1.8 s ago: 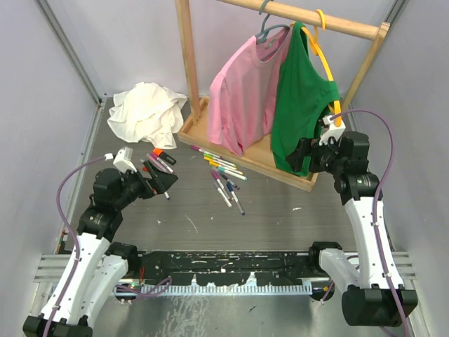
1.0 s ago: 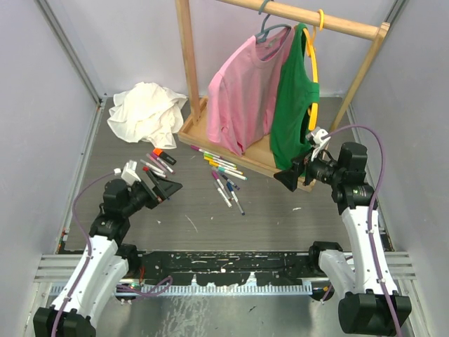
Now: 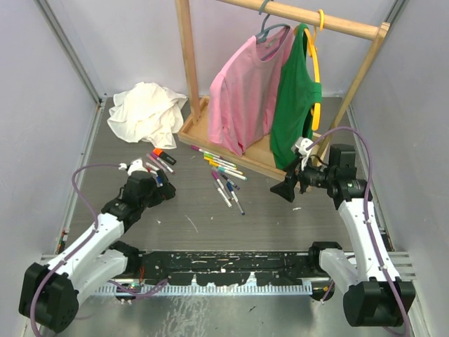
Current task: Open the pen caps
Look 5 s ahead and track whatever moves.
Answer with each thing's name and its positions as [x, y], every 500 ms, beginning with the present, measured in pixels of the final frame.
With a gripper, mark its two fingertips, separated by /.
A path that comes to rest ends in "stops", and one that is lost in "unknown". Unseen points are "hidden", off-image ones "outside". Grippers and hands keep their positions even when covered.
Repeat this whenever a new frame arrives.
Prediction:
short white marker body: [164, 190] hidden [164, 190] [164, 190] [163, 191] [162, 191] [162, 191] [168, 194] [185, 193] [205, 191] [226, 187]
bright blue pen cap: [159, 180] [159, 180] hidden hidden hidden hidden hidden [166, 183] [181, 179] [201, 175] [221, 171]
robot's left gripper: [152, 197]/[174, 188] [148, 199]/[170, 189] [147, 194]/[170, 184] [148, 195]/[169, 186] [154, 192]/[163, 188] [158, 191]/[162, 189] [160, 189]/[161, 188] [164, 195]/[165, 194] [184, 187]/[184, 187] [205, 185]/[206, 185] [225, 182]/[225, 182]
robot's right gripper: [271, 188]/[282, 170] [268, 191]/[280, 172] [267, 191]/[279, 172] [267, 191]/[279, 172] [267, 192]/[278, 173] [267, 192]/[278, 173] [267, 192]/[278, 173] [263, 194]/[272, 174] [256, 197]/[262, 179] [251, 200]/[255, 184] [241, 204]/[245, 189]

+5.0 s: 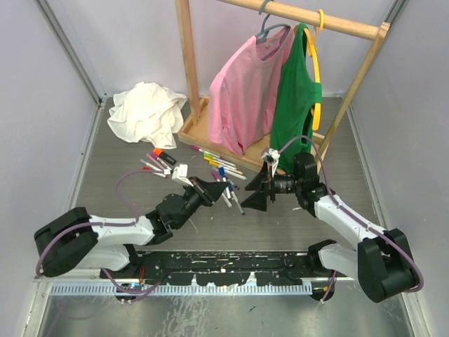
short white marker body: [226, 187] [239, 185] [240, 184] [240, 184] [242, 190] [243, 192] [243, 193] [246, 193] [245, 188] [244, 190] [246, 191]
bright blue pen cap: [222, 171] [235, 171] [234, 172] [234, 173] [235, 179] [235, 182] [236, 182] [239, 183] [238, 179] [215, 152] [198, 147]
robot's left gripper: [225, 182]/[226, 182] [239, 181]/[240, 181] [239, 181]/[241, 181] [216, 175]/[229, 178] [218, 175]/[233, 176] [230, 173]/[237, 172] [236, 175]/[236, 175] [241, 177]/[242, 177] [238, 172]/[239, 172] [207, 134]/[208, 134] [194, 136]/[195, 136]
robot's right gripper: [241, 204]/[245, 189] [238, 198]/[242, 190] [239, 196]/[239, 195] [239, 196]/[240, 195] [241, 200]/[242, 198] [242, 201]/[242, 199] [242, 202]/[243, 200] [240, 204]/[242, 194] [240, 194]/[241, 193] [238, 192]/[239, 191] [241, 198]/[241, 197]

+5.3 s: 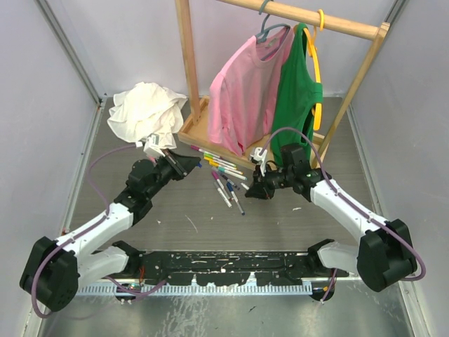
short white marker body: [250, 190] [260, 194] [267, 197] [269, 198] hidden hidden hidden [306, 200] stops
bright blue pen cap: [198, 164] [207, 177] [220, 185] [234, 188] [248, 187] [262, 186] [268, 184] stops
robot's left gripper: [197, 158]/[198, 158] [204, 169]/[205, 169] [219, 180]/[219, 180] [236, 183]/[237, 183] [259, 184]/[260, 184] [264, 182]/[265, 181] [267, 182]/[269, 180] [267, 182]/[271, 177] [267, 182]/[273, 176] [266, 182]/[273, 175] [264, 183]/[272, 176]
robot's right gripper: [245, 194]/[246, 193] [258, 196]/[259, 194] [264, 200]/[265, 198] [279, 197]/[280, 195] [302, 206]/[303, 205] [305, 207]/[306, 205] [303, 204]/[305, 201] [303, 203]/[307, 198] stops

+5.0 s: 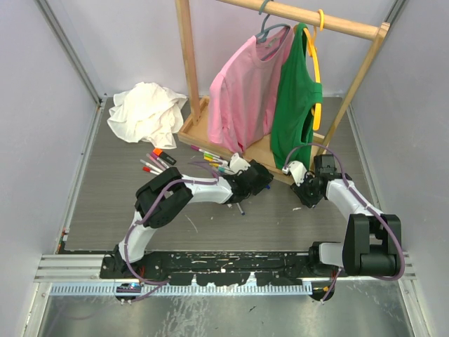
robot's left gripper: [264, 183]/[272, 176] [260, 184]/[270, 176] [256, 183]/[267, 175] [255, 177]/[262, 174] [255, 190]/[258, 189] [262, 187]/[265, 185] [260, 186]/[267, 183] [244, 189]/[254, 188] [215, 199]/[229, 201] [184, 195]/[206, 198] [177, 196]/[199, 198]
robot's right gripper: [303, 202]/[307, 198] [303, 203]/[307, 198] [302, 202]/[306, 198] [302, 202]/[306, 198] [302, 202]/[306, 198] [303, 202]/[307, 198] [302, 202]/[306, 197] [291, 209]/[295, 200] [269, 216]/[270, 205] [237, 203]/[242, 193] [234, 198]/[238, 193]

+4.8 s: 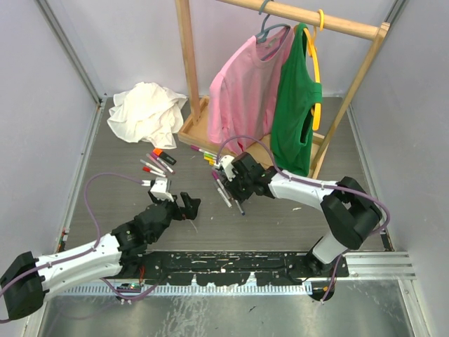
long white marker body with blue end: [237, 201] [238, 201] [240, 201] [245, 199] [249, 194] [248, 198] [248, 199] [251, 200] [249, 198] [258, 197] [273, 200]
robot's left gripper: [177, 196]/[199, 198] [178, 195]/[199, 198] [182, 197]/[203, 199] [190, 197]/[209, 199] [207, 195]/[222, 198] [225, 187]/[235, 189] [235, 185]/[238, 185] [241, 186]/[242, 186] [240, 183]/[241, 183] [198, 141]/[199, 141] [218, 176]/[220, 176]
robot's right gripper: [234, 197]/[239, 191] [234, 200]/[238, 195] [237, 200]/[241, 196] [244, 197]/[245, 195] [247, 192]/[248, 190] [244, 198]/[244, 196] [244, 199]/[244, 197] [242, 202]/[244, 193] [241, 198]/[242, 195] [246, 199]/[246, 197] [274, 203]/[275, 201]

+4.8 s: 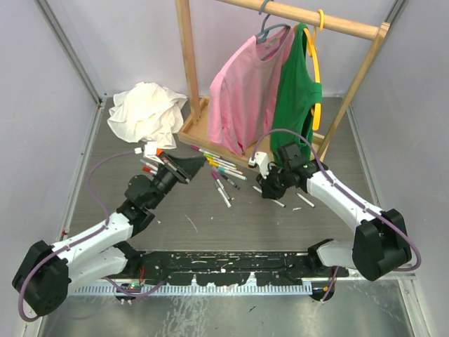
long white marker body with blue end: [269, 197] [278, 204] [287, 212] [289, 215] [289, 215] [288, 214] [288, 214] [288, 214] [289, 213] stops
robot's left gripper: [204, 157]/[205, 157] [236, 187]/[238, 187] [249, 193]/[252, 192] [255, 192]/[257, 191] [258, 189]/[263, 186] [258, 189]/[263, 186] [253, 190]/[256, 189] [248, 190]/[251, 189] [232, 188]/[241, 187] [216, 191]/[229, 191] [211, 196]/[221, 195]
robot's right gripper: [263, 196]/[264, 194] [285, 209]/[287, 207] [285, 213]/[286, 211] [283, 213]/[285, 210] [282, 212]/[284, 210] [283, 212]/[284, 210] [282, 211]/[283, 210] [279, 211]/[281, 208] [276, 205]/[282, 198] [271, 200]/[275, 193] [262, 193]/[266, 186]

